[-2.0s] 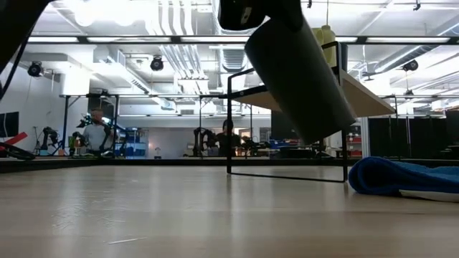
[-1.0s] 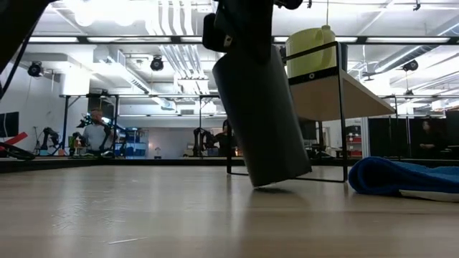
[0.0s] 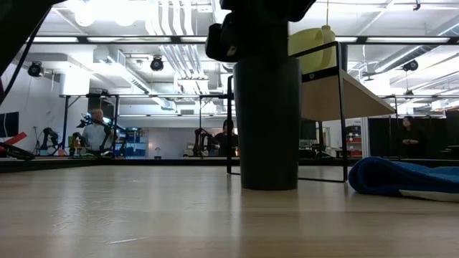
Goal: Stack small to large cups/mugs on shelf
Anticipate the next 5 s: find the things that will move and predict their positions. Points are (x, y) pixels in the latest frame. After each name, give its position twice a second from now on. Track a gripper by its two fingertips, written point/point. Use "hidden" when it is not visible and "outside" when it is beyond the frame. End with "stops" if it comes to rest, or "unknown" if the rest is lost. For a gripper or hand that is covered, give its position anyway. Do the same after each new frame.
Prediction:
tall black cup: (268, 122) (274, 120) (276, 120) (276, 120) (276, 120) (276, 120) (276, 120) (276, 120) (331, 101) (387, 81) (450, 57)
robot's left gripper: (276, 71)/(285, 59) (310, 19)/(320, 3) outside outside outside outside outside outside outside outside outside
robot's right gripper: outside outside outside outside (301, 17)/(292, 24) (294, 26)/(287, 32) (298, 39)/(290, 44) (301, 56)/(293, 61) (315, 74)/(315, 74) (424, 34)/(424, 34) outside

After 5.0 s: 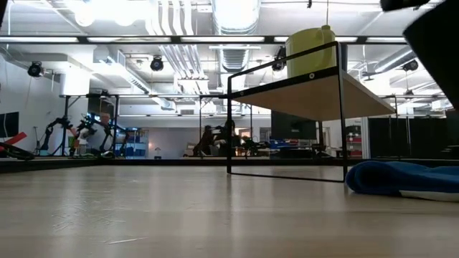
tall black cup: (450, 57) (424, 50) (398, 42) (378, 31) (360, 28) (363, 57) (366, 67) (361, 70) (355, 71) (353, 72) (352, 72)
robot's right gripper: outside outside (399, 7)/(399, 7) (378, 20)/(378, 20) (356, 9)/(356, 9) (357, 39)/(357, 39) (360, 51)/(360, 51) (353, 54)/(353, 54) (347, 54)/(347, 54) (347, 54)/(347, 54) (343, 61)/(343, 61)

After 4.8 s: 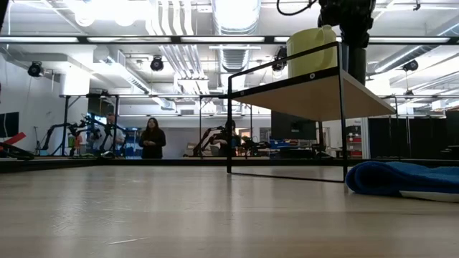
robot's right gripper: (344, 60)/(344, 60) (343, 55)/(343, 57) (342, 46)/(342, 49) outside outside outside outside outside outside outside outside

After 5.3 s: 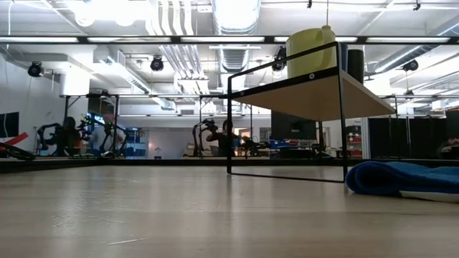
robot's left gripper: outside outside outside outside outside outside (114, 36)/(113, 34) (112, 35)/(111, 34) (107, 28)/(106, 26) (110, 40)/(109, 38) (110, 41)/(110, 39)
robot's right gripper: outside outside outside outside outside/(366, 5) (377, 12)/(374, 17) (370, 36)/(368, 41) (365, 51)/(363, 55) (360, 61)/(358, 65) stops

